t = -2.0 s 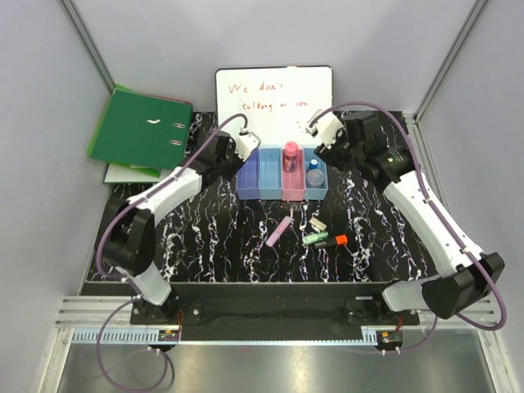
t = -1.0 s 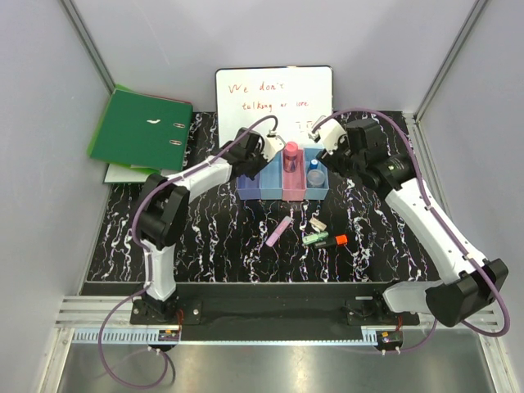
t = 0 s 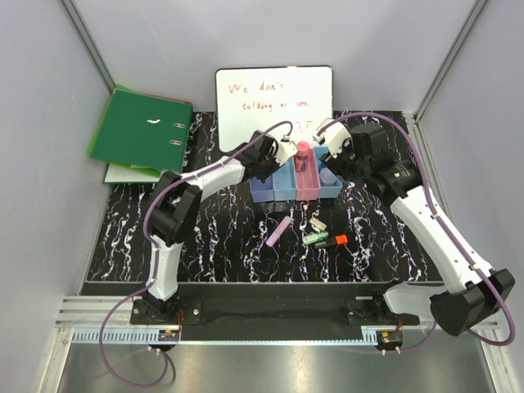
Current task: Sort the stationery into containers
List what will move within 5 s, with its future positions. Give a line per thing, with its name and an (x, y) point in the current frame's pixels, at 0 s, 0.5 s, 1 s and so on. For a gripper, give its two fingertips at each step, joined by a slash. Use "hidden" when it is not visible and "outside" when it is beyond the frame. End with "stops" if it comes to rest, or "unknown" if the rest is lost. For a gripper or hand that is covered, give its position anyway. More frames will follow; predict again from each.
pink highlighter: (278, 231) (278, 231) (278, 231) (278, 231) (278, 231) (279, 232) (278, 223) (272, 190) (264, 162) (269, 160) (261, 174)
robot's left gripper: (268, 172)/(268, 172) (264, 172)/(264, 172) (259, 177)/(272, 198) (265, 211)/(278, 227) (274, 221)/(287, 236) (283, 229)/(284, 231) (278, 227)/(280, 229) (275, 187)/(277, 190) (264, 159)/(268, 160) (269, 157)/(272, 157) (258, 172)/(262, 173)
robot's right gripper: (336, 168)/(350, 155) (337, 168)/(351, 154) (338, 175)/(355, 157) (340, 172)/(357, 155) (340, 170)/(358, 153) (340, 166)/(358, 149) (340, 164)/(359, 147) (345, 165)/(364, 148) stops

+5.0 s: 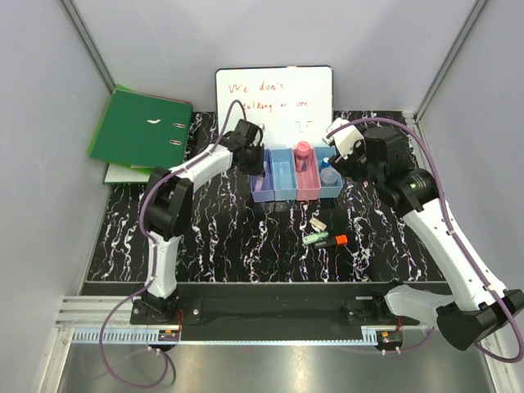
green correction tape: (315, 238) (315, 238) (315, 238) (315, 238) (315, 238) (315, 238) (317, 234) (317, 239) (314, 241) (302, 232) (293, 218)
black highlighter with orange cap: (331, 242) (331, 242) (331, 242) (331, 242) (331, 242) (331, 242) (331, 240) (335, 244) (333, 243) (329, 223) (325, 208)
robot's left gripper: (259, 174)/(262, 174) (257, 171)/(262, 171) (259, 170)/(262, 170) (269, 164)/(269, 164) (303, 211)/(307, 229) (323, 233)/(323, 253) (327, 231)/(327, 250) (328, 238)/(328, 249) (326, 242)/(327, 245) (315, 221)/(315, 224) (303, 218)/(304, 221)
robot's right gripper: (346, 166)/(364, 149) (347, 166)/(364, 149) (347, 166)/(364, 148) (353, 166)/(372, 149) (369, 163)/(392, 147) (371, 162)/(395, 147) stops

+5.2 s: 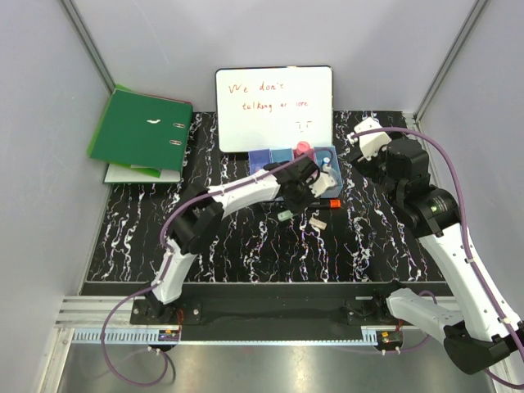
green correction tape: (290, 214) (291, 214) (293, 183) (285, 162) (284, 170) (282, 171) (282, 174) (282, 176) hidden (282, 176) hidden
robot's left gripper: (299, 209)/(301, 212) (299, 209)/(301, 211) (301, 173)/(303, 175) (288, 151)/(291, 152) (287, 160)/(290, 160) (282, 160)/(287, 161) (281, 160)/(287, 161) (285, 170)/(291, 175) (301, 189)/(305, 201) (313, 202)/(315, 214) (278, 190)/(286, 208)
robot's right gripper: (372, 162)/(397, 146) (372, 161)/(397, 146) (373, 163)/(398, 148) (371, 163)/(395, 148) (370, 163)/(394, 148) (371, 163)/(394, 148) (371, 163)/(395, 148) (373, 164)/(397, 148) (374, 167)/(398, 151) (376, 170)/(400, 154) (375, 176)/(398, 160)

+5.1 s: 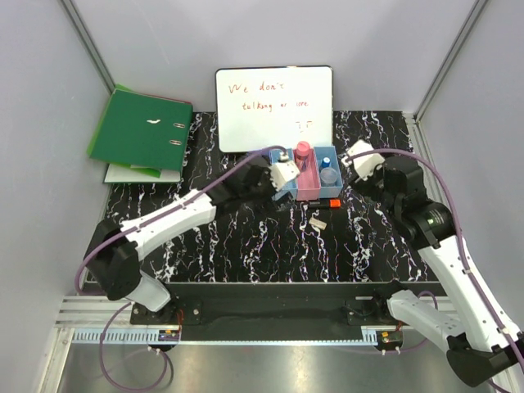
black highlighter with orange cap: (324, 204) (324, 204) hidden hidden hidden (323, 208) hidden hidden hidden hidden (289, 177)
robot's left gripper: (264, 179)/(279, 203) (227, 158)/(250, 175) (214, 149)/(239, 165) (210, 147)/(234, 165) (206, 145)/(230, 163) (205, 144)/(229, 162) (203, 148)/(228, 166) (203, 148)/(228, 166) (203, 148)/(227, 167) (201, 149)/(225, 168) (194, 155)/(221, 172)
robot's right gripper: (369, 181)/(390, 164) (347, 221)/(350, 197) (336, 220)/(336, 199) (330, 216)/(330, 196) (330, 214)/(329, 200) (329, 200)/(329, 200) (331, 210)/(331, 201) (328, 215)/(329, 204) (327, 214)/(327, 208) (323, 210)/(324, 206) (298, 182)/(300, 178)

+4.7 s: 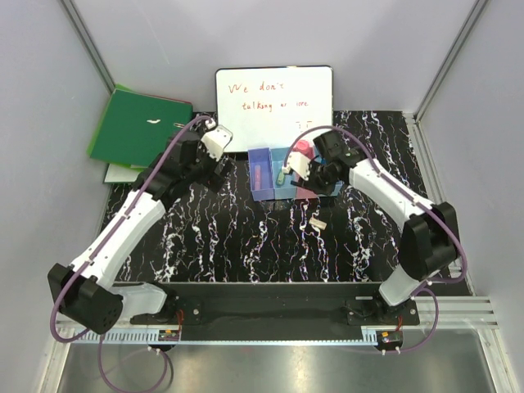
black highlighter with orange cap: (307, 186) (276, 169) (256, 162) (254, 169) (257, 174) (266, 174) stops
robot's left gripper: (199, 156)/(223, 174) (189, 152)/(217, 169) (183, 149)/(211, 167) (183, 149)/(211, 167) (183, 149)/(211, 167) (183, 149)/(211, 167) (184, 154)/(211, 173) (195, 162)/(218, 184) (192, 163)/(216, 185) (193, 161)/(217, 184) (198, 164)/(221, 186)
robot's right gripper: (315, 193)/(317, 189) (282, 177)/(284, 174) (256, 173)/(259, 172) (257, 180)/(260, 179) (259, 181)/(263, 181) (257, 181)/(264, 180) (258, 166)/(266, 163) (304, 201)/(310, 186) (322, 232)/(325, 213) (318, 231)/(321, 214) (319, 221)/(319, 221)

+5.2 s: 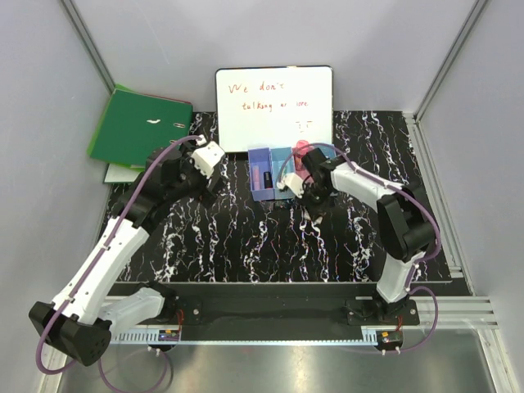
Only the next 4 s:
beige eraser: (314, 217) (286, 180) (279, 174) stops
robot's left gripper: (199, 165)/(222, 187) (200, 166)/(223, 188) (199, 165)/(222, 187) (199, 165)/(222, 187) (199, 165)/(222, 187) (199, 165)/(222, 188) (193, 173)/(216, 195) (169, 175)/(199, 190) (161, 177)/(193, 189)
robot's right gripper: (314, 218)/(314, 217) (281, 171)/(281, 170) (282, 172)/(282, 172) (279, 173)/(285, 169) (276, 171)/(286, 164) (287, 158)/(287, 158) (317, 176)/(338, 151) (353, 182)/(385, 163) (350, 184)/(383, 167)

